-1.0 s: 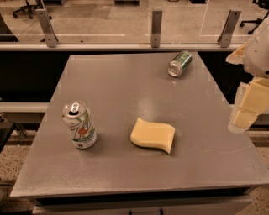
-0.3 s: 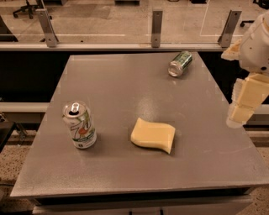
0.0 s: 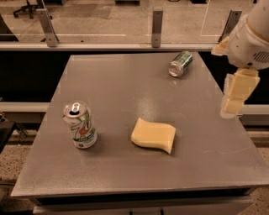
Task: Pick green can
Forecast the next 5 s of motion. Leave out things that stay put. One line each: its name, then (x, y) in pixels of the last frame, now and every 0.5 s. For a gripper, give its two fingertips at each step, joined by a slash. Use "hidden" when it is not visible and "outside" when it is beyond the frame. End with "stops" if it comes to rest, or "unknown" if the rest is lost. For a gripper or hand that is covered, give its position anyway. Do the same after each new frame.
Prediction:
robot gripper: (212, 52)/(226, 116) (200, 48)/(220, 104) (190, 38)/(214, 91) (174, 41)/(204, 87) (162, 49)/(198, 85) (158, 53)/(197, 84) (155, 56)/(197, 82) (153, 59)/(197, 81) (158, 65)/(188, 79) (164, 70)/(184, 78) (165, 67)/(186, 75)

